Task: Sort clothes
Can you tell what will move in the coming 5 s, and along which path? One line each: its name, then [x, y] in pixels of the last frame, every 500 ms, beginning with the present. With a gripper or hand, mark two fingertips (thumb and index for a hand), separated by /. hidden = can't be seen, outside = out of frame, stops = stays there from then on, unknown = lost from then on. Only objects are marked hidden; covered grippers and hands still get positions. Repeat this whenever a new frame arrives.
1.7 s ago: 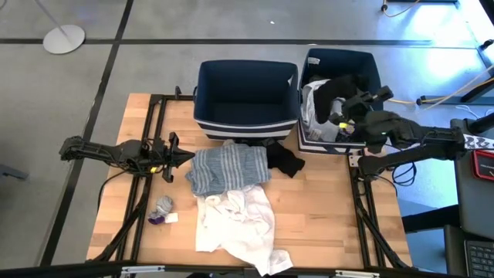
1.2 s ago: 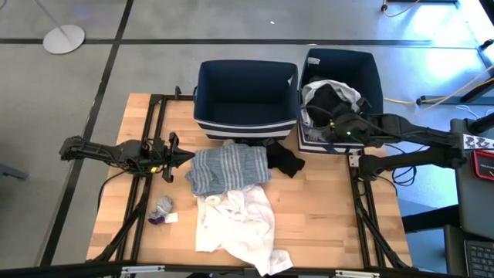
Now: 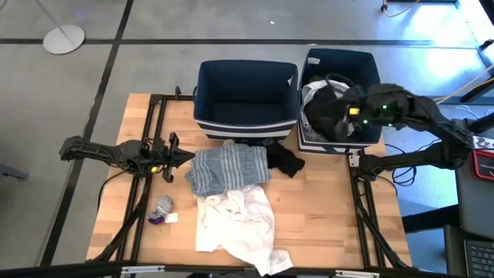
white shirt: [240, 227] [240, 227] [240, 227] [240, 227] [240, 227] [242, 227] [255, 224] [274, 203] [266, 177] [267, 160] [256, 126]
blue striped garment: [228, 168] [228, 168] [228, 168] [228, 168] [228, 168] [228, 169] [232, 169] [236, 168] [238, 172] [240, 177] [243, 178]
small white cloth: [240, 154] [240, 154] [240, 154] [240, 154] [240, 154] [240, 154] [241, 156] [244, 158] hidden hidden [250, 165]
robot's right gripper: [318, 118]/[325, 103] [289, 158]/[287, 140] [271, 198]/[265, 180] [253, 218]/[248, 201] [243, 213]/[240, 196] [245, 206]/[244, 193] [249, 199]/[249, 198] [262, 175]/[262, 173] [276, 151]/[277, 148] [282, 135]/[283, 132] [274, 107]/[276, 103]

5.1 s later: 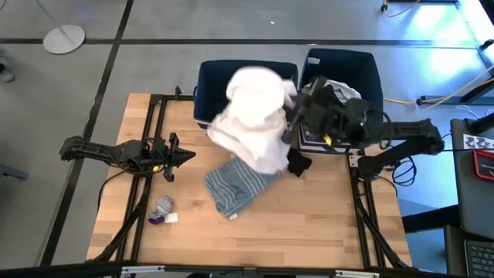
white shirt: [253, 118] [269, 64] [265, 85] [261, 97] [257, 106] [252, 106] stops
blue striped garment: [244, 178] [245, 178] [245, 178] [245, 178] [245, 178] [245, 178] [245, 178] [245, 178] [245, 178] [243, 170] [242, 168]
hand on the right: outside outside outside outside [196, 15]/[199, 21] [284, 54]/[279, 60] [356, 21]/[349, 29] outside outside outside outside
robot's right gripper: [273, 95]/[275, 92] [295, 38]/[298, 35] [274, 59]/[276, 57] [263, 96]/[264, 94] [264, 100]/[270, 90] [268, 127]/[273, 110] [266, 185]/[265, 166] [257, 205]/[254, 188] [247, 210]/[243, 194] [241, 188]/[240, 175] [241, 180]/[241, 179]

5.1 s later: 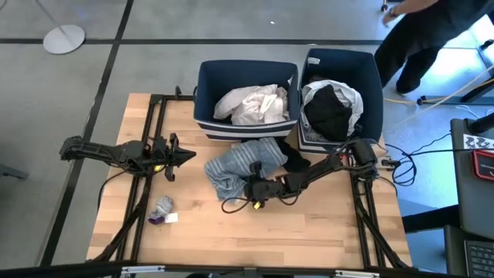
blue striped garment: [242, 168] [243, 165] [246, 156] [262, 126] [292, 106] [322, 85] [333, 80] [334, 83] [337, 84] stops
hand on the left: [383, 20]/[386, 26] [343, 29]/[347, 34] [302, 40]/[308, 45] [269, 59]/[274, 63] outside outside outside outside outside outside outside
robot's right gripper: [241, 181]/[241, 179] [243, 176]/[243, 174] [257, 152]/[258, 150] [283, 114]/[285, 112] [323, 66]/[325, 65] [337, 60]/[339, 59] [327, 90]/[328, 89] [320, 100]/[321, 99] [323, 95]/[331, 89] [320, 88]/[330, 81] [296, 120]/[301, 107]

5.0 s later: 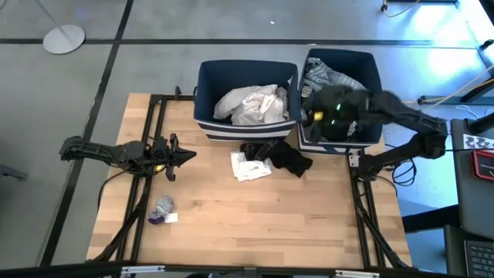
small white cloth: [250, 166] [250, 166] [250, 166] [249, 165] [247, 162] [244, 169] [242, 171] [240, 144] [246, 95] [259, 85] [261, 91]
robot's right gripper: [296, 120]/[301, 107] [275, 162]/[276, 148] [264, 178]/[263, 165] [255, 177]/[255, 166] [255, 172]/[255, 165] [254, 171]/[254, 170] [249, 165]/[249, 165] [245, 139]/[246, 139] [255, 89]/[256, 88] [267, 80]/[268, 79] [270, 90]/[272, 87]

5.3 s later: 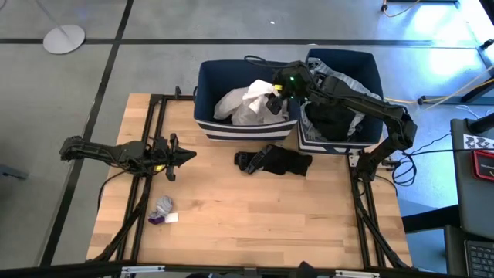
small white cloth: [260, 94] [262, 103] [264, 110] stops
black underwear with waistband: [274, 161] [274, 161] [274, 161] [274, 161] [274, 161] [274, 161] [272, 162] [271, 163] [271, 165] [281, 146] [305, 112]
robot's right gripper: [266, 93]/[275, 83] [263, 107]/[273, 89] [261, 149]/[265, 128] [260, 175]/[261, 154] [259, 175]/[260, 156] [257, 174]/[258, 156] [255, 172]/[257, 158] [254, 169]/[254, 168] [256, 171]/[256, 170] [278, 135]/[279, 133] [313, 93]/[315, 91]

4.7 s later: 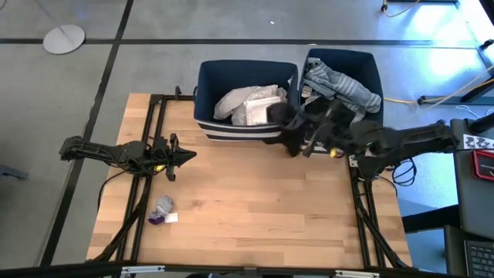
black underwear with waistband: [289, 128] [316, 102] [321, 95] [325, 91] [325, 94] [326, 95] stops
robot's left gripper: [196, 154]/[196, 154] [196, 154]/[196, 155] [196, 155]/[196, 155] [196, 154]/[196, 154] [196, 154]/[196, 155] [196, 155]/[196, 155] [196, 155]/[196, 155] [196, 154]/[196, 154] [194, 145]/[194, 145] [208, 191]/[208, 191] [207, 213]/[207, 213]
robot's right gripper: [294, 117]/[295, 115] [327, 80]/[329, 78] [347, 59]/[350, 57] [331, 80]/[333, 79] [320, 96]/[323, 94] [327, 93]/[337, 85] [327, 89]/[336, 81] [303, 141]/[304, 128] [288, 185]/[286, 169] [285, 189]/[282, 174] [285, 186]/[282, 171]

